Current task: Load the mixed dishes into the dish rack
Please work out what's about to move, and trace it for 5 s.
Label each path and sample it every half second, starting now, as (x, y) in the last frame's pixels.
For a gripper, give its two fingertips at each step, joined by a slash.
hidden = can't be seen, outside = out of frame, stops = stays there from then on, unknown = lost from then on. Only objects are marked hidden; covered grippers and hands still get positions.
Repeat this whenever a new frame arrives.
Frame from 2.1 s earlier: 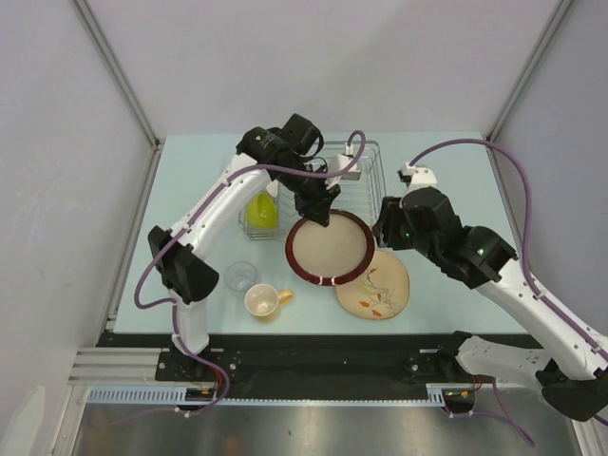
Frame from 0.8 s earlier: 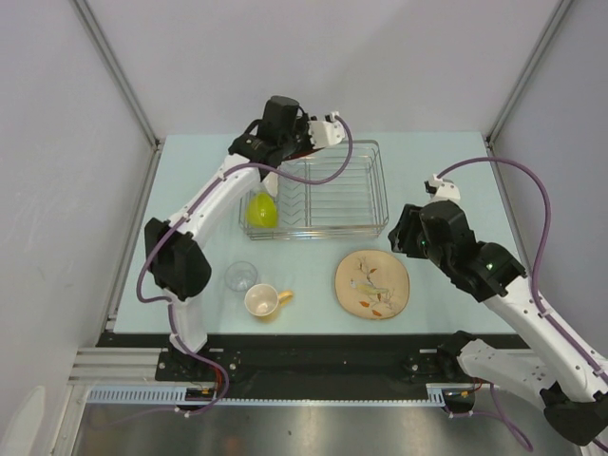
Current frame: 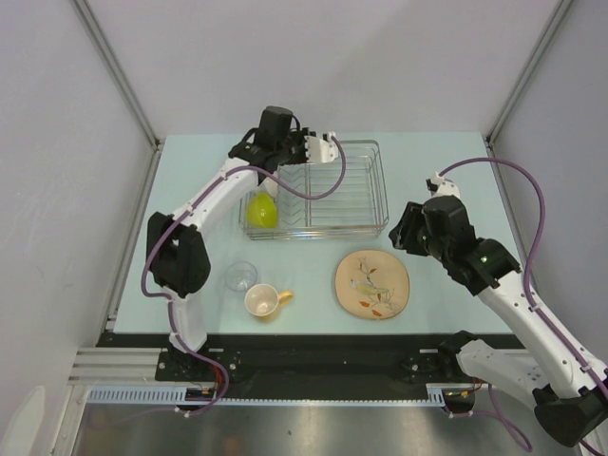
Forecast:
robot's left gripper: (299, 141)/(300, 146) (300, 147)/(299, 152) (286, 146)/(285, 152) (290, 145)/(289, 150) (294, 143)/(293, 148) (297, 143)/(294, 174) (291, 96)/(293, 132) (298, 154)/(297, 190) (312, 242)/(314, 275) (322, 258)/(327, 287) (336, 258)/(340, 288)
robot's right gripper: (392, 233)/(405, 236) (393, 233)/(405, 235) (395, 232)/(404, 235) (394, 232)/(403, 234) (394, 234)/(403, 236) (394, 235)/(403, 238) (394, 240)/(415, 246) (404, 280)/(425, 292) (397, 292)/(414, 305) (398, 292)/(410, 302) (397, 293)/(407, 303)

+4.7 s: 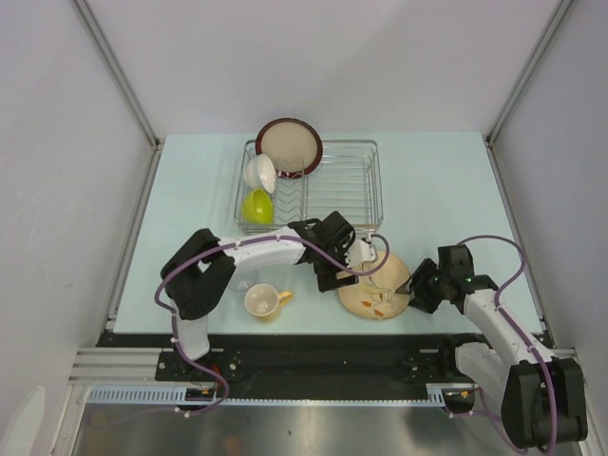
beige bird-pattern plate: (373, 284) (380, 281) (378, 278) (375, 278) (366, 276) (359, 275) (353, 271) (349, 265) (348, 256) (340, 231) (313, 196)
robot's left gripper: (330, 259)/(335, 288) (335, 257)/(339, 287) (344, 231)/(348, 262) (331, 220)/(335, 242) (344, 218)/(347, 235) (342, 244)/(347, 260) (339, 248)/(343, 261) (336, 243)/(336, 247) (333, 238)/(333, 238) (323, 212)/(323, 212) (288, 163)/(288, 163)
robot's right gripper: (397, 291)/(408, 302) (402, 296)/(402, 297) (400, 294)/(400, 294) (406, 291)/(406, 291) (401, 292)/(401, 292) (389, 286)/(389, 286) (387, 279)/(387, 279) (385, 271)/(385, 271) (384, 263)/(385, 263) (381, 241)/(398, 245) (396, 243)/(414, 249)

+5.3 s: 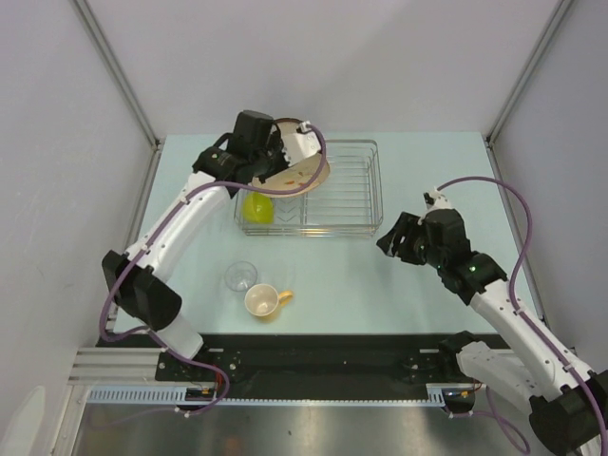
beige bird-pattern plate: (292, 175) (290, 165) (293, 184) (292, 187) (291, 191) stops
robot's left gripper: (274, 160)/(274, 160) (277, 148)/(277, 148) (280, 167)/(280, 167) (281, 174)/(281, 174) (286, 179)/(286, 180) (286, 182)/(286, 182) (281, 165)/(283, 196) (277, 156)/(281, 190) (240, 173)/(260, 205) (222, 187)/(246, 210) (220, 192)/(244, 214)
robot's right gripper: (380, 241)/(397, 246) (377, 244)/(394, 248) (377, 246)/(394, 251) (377, 246)/(393, 250) (378, 247)/(392, 251) (379, 251)/(392, 255) (382, 254)/(394, 258) (381, 254)/(395, 258) (375, 233)/(390, 238) (349, 204)/(364, 207) (348, 217)/(362, 219)

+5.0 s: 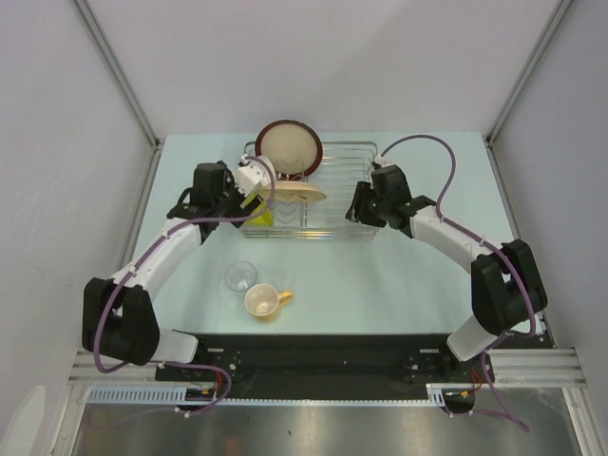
beige bird-pattern plate: (291, 192) (292, 195) (293, 201) stops
wire dish rack: (309, 190) (310, 193) (312, 200) stops
lime green bowl: (257, 209) (258, 212) (259, 219) stops
robot's left gripper: (220, 187)/(244, 209) (216, 198)/(240, 220) (215, 205)/(240, 228) (214, 221)/(238, 244) (204, 207)/(232, 229) (193, 231)/(222, 248) (186, 232)/(215, 248) (190, 234)/(218, 254) stops
robot's right gripper: (348, 216)/(361, 219) (351, 219)/(363, 221) (359, 230)/(371, 232) (364, 233)/(379, 236) (306, 263)/(325, 255) (248, 305)/(261, 289) (270, 303)/(283, 289) (282, 297)/(294, 286) (291, 303)/(302, 294) (283, 280)/(296, 272) (271, 294)/(281, 285)

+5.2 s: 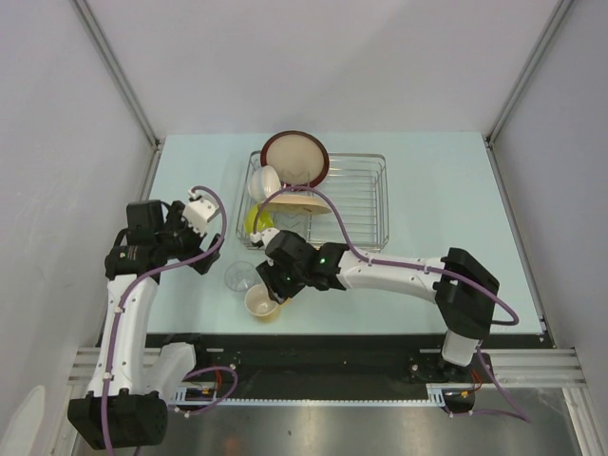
yellow mug: (265, 302) (267, 304) (287, 281) (299, 248) (295, 228) (285, 221) (271, 218) (264, 212) (267, 204) (278, 195) (317, 182)
robot's left gripper: (192, 233)/(218, 255) (192, 233)/(218, 255) (197, 209)/(224, 233) (250, 193)/(262, 220) (265, 212)/(268, 246) (271, 217)/(271, 252) (272, 208)/(274, 240) (270, 205)/(274, 233) (267, 198)/(273, 222) (260, 194)/(273, 213) (316, 171)/(328, 193)
robot's right gripper: (271, 296)/(282, 287) (274, 295)/(276, 294) (292, 297)/(293, 296) (316, 222)/(317, 222) (305, 227)/(306, 227) (294, 223)/(295, 224) (276, 221)/(277, 222) (269, 215)/(269, 216) (267, 210)/(267, 211) (322, 198)/(326, 210) (394, 208)/(400, 218)

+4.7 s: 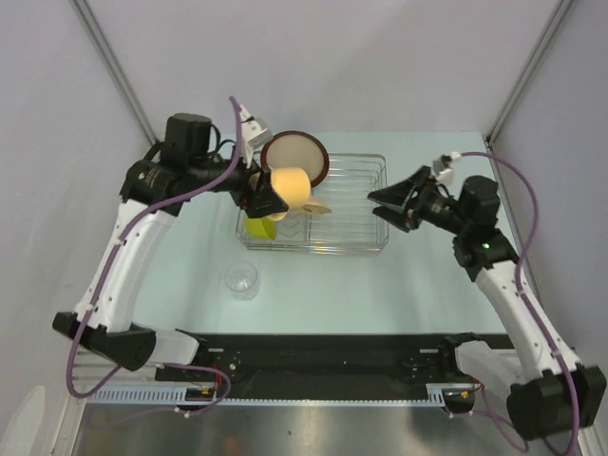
yellow mug: (283, 191) (342, 175) (362, 183) (356, 193) stops
robot's left gripper: (274, 185)/(288, 206) (332, 168)/(344, 189) (352, 173)/(362, 196) (349, 187)/(357, 210) (351, 190)/(355, 213) (348, 189)/(355, 216) (349, 167)/(358, 196) (347, 160)/(357, 190) (224, 127)/(254, 157) (213, 259)/(233, 284) (212, 253)/(233, 274)
robot's right gripper: (368, 195)/(373, 209) (400, 224)/(409, 234) (400, 241)/(411, 251) (397, 245)/(408, 256) (397, 246)/(408, 257) (396, 250)/(406, 261) (395, 249)/(405, 260) (394, 250)/(404, 260) (354, 270)/(370, 273) (350, 266)/(367, 269) (356, 265)/(373, 268)

